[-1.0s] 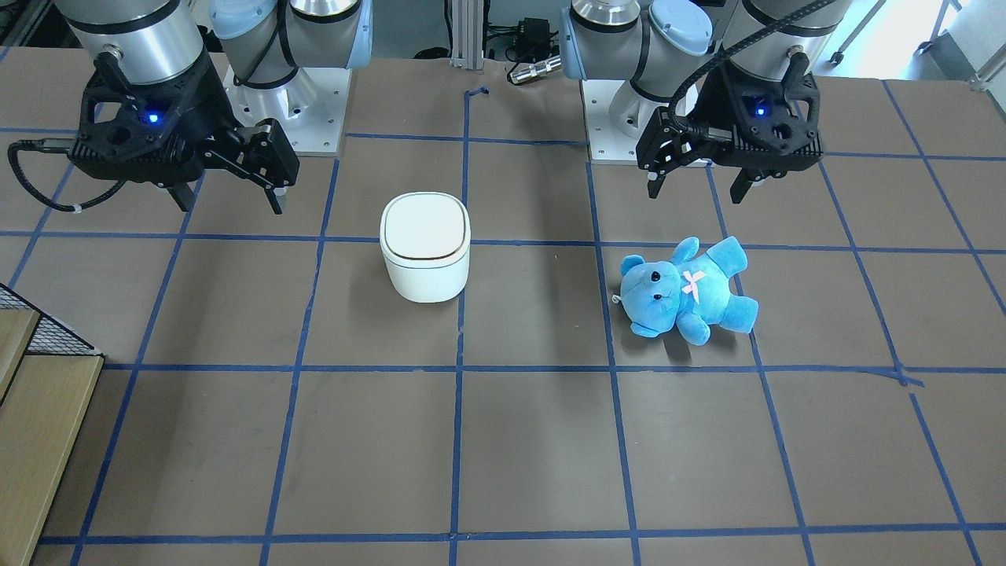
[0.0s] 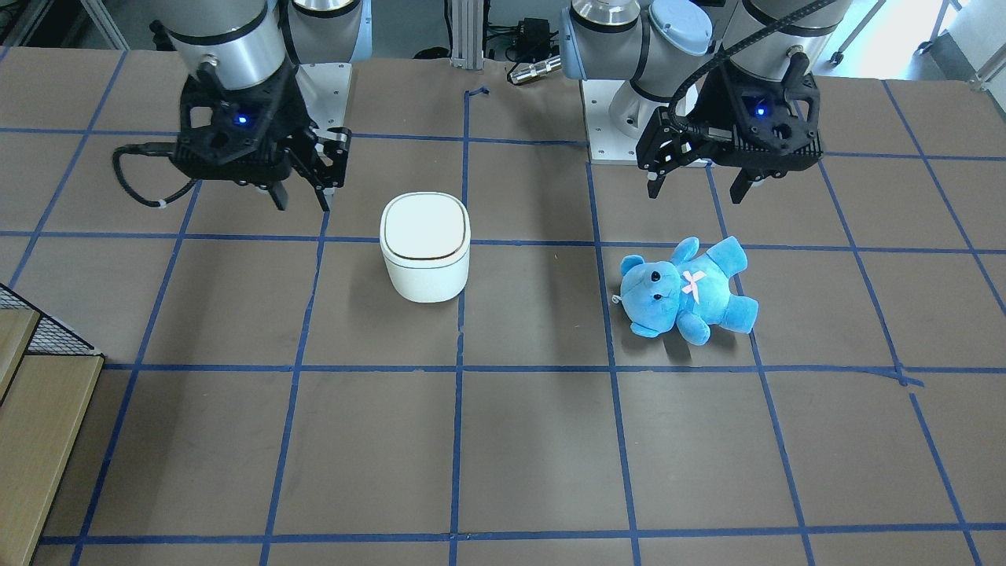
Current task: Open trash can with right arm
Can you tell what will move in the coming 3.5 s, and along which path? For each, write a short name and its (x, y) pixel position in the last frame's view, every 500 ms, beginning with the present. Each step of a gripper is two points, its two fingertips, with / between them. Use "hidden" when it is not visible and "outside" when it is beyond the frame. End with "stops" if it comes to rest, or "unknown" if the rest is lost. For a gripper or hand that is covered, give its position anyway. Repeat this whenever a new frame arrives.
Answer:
white trash can lid: (424, 225) (424, 225) (425, 224) (427, 222) (429, 219) (433, 214) (439, 208) (442, 204)
left gripper: (283, 209)/(327, 211) (357, 217)/(376, 218) (409, 223)/(411, 223) (406, 222)/(416, 222) (403, 222)/(420, 222) (349, 220)/(391, 219) (274, 218)/(348, 216) (231, 217)/(324, 214)

